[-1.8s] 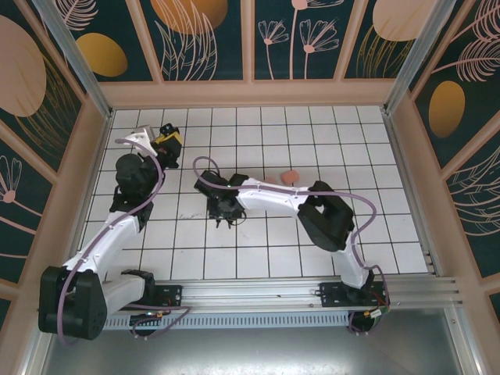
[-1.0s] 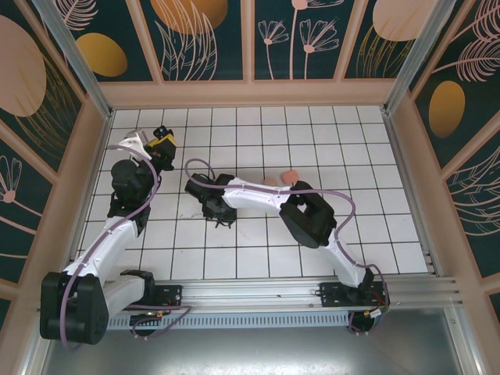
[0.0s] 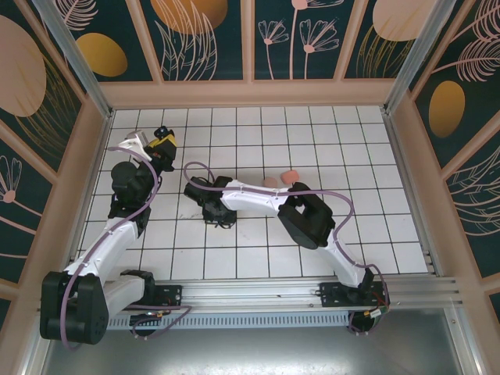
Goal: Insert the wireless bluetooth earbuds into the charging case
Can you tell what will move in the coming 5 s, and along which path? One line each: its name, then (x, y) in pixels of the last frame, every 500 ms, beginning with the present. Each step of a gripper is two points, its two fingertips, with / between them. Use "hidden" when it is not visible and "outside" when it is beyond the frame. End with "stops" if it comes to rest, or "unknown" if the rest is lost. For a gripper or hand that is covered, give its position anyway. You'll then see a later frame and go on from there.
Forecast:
black charging case: (163, 134) (169, 135) (174, 136) (186, 144) (216, 159) (235, 162) (237, 162) (238, 162) (239, 162) hidden hidden
robot's left gripper: (166, 137)/(170, 136) (167, 137)/(171, 137) (173, 138)/(177, 138) (185, 146)/(189, 147) (218, 165)/(221, 169) (237, 166)/(240, 171) (241, 165)/(243, 170) (242, 164)/(244, 170) (242, 165)/(244, 171) (243, 166)/(245, 171) (241, 162)/(243, 167)
robot's right gripper: (218, 220)/(223, 220) (219, 217)/(222, 217) (233, 193)/(237, 194) (260, 156)/(264, 157) (259, 134)/(263, 134) (249, 147)/(253, 145) (243, 154)/(247, 152) (242, 155)/(245, 153) (241, 158)/(244, 156) (240, 159)/(244, 157) (229, 161)/(242, 152)

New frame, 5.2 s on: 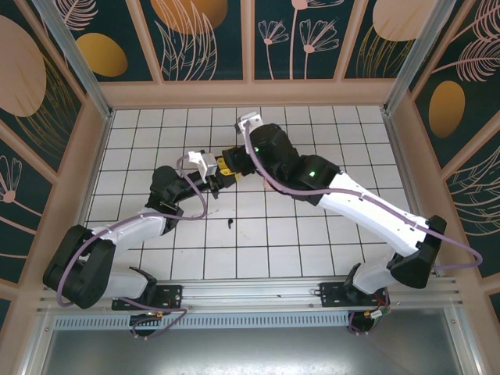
black charging case: hidden (224, 148) (200, 145) (180, 141) (176, 141) (176, 142) (178, 142) (180, 144) (188, 148) (208, 158) (228, 159)
black earbud: hidden (223, 148) (199, 145) (178, 143) (173, 143) (174, 143) (176, 144) (177, 145) (187, 149) (207, 158) (227, 159)
robot's left gripper: (239, 162)/(242, 167) (226, 152)/(230, 156) (203, 146)/(208, 148) (182, 144)/(188, 146) (179, 144)/(184, 146) (179, 144)/(184, 146) (179, 145)/(185, 147) (183, 147)/(188, 149) (188, 150)/(193, 153) (206, 159)/(210, 163) (232, 162)/(235, 168)
robot's right gripper: (229, 150)/(249, 141) (266, 145)/(284, 148) (242, 208)/(256, 211) (225, 216)/(236, 218) (224, 218)/(234, 220) (226, 221)/(235, 221) (228, 220)/(235, 221) (230, 218)/(234, 218) (246, 191)/(250, 191) (264, 146)/(269, 147) (253, 138)/(257, 137)

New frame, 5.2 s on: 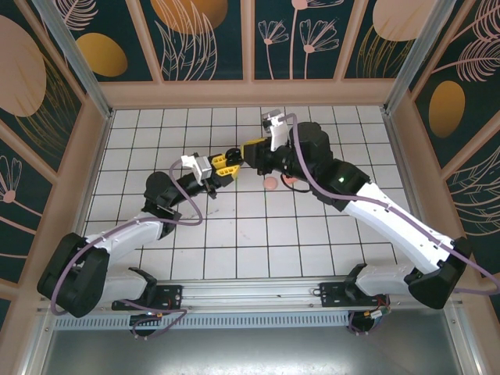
black charging case: (234, 157) (236, 156) (236, 156) (237, 156) (237, 157) (238, 158) (240, 158) (243, 161) (247, 166) (250, 171) (248, 175)
robot's left gripper: (236, 160)/(238, 165) (238, 159)/(240, 165) (238, 159)/(240, 165) (238, 160)/(241, 166) (238, 161)/(241, 166) (239, 161)/(242, 167) (242, 160)/(244, 165) (243, 164)/(245, 169) (247, 168)/(249, 173) (246, 162)/(249, 166) (243, 175)/(247, 175)
robot's right gripper: (243, 147)/(247, 145) (238, 151)/(242, 149) (237, 153)/(241, 151) (238, 153)/(242, 151) (237, 156)/(240, 154) (237, 157)/(245, 153) (242, 137)/(256, 133) (245, 132)/(246, 132) (248, 156)/(248, 156) (275, 162)/(276, 162) (290, 178)/(303, 182)

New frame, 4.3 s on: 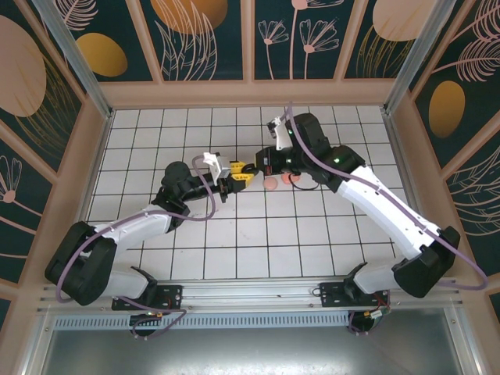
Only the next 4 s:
black charging case: (250, 170) (249, 173) (248, 177) stops
robot's left gripper: (250, 169)/(252, 174) (244, 167)/(247, 169) (245, 179)/(249, 179) (245, 181)/(252, 180) (221, 169)/(243, 168) (158, 159)/(189, 160) (135, 176)/(164, 172) (136, 174)/(165, 172) (136, 168)/(163, 166)
robot's right gripper: (256, 161)/(256, 161) (286, 177)/(295, 179) (292, 176)/(305, 179) (298, 173)/(312, 178) (312, 160)/(338, 171) (350, 158)/(377, 172) (352, 163)/(379, 175) (345, 170)/(372, 178) (342, 167)/(368, 172)

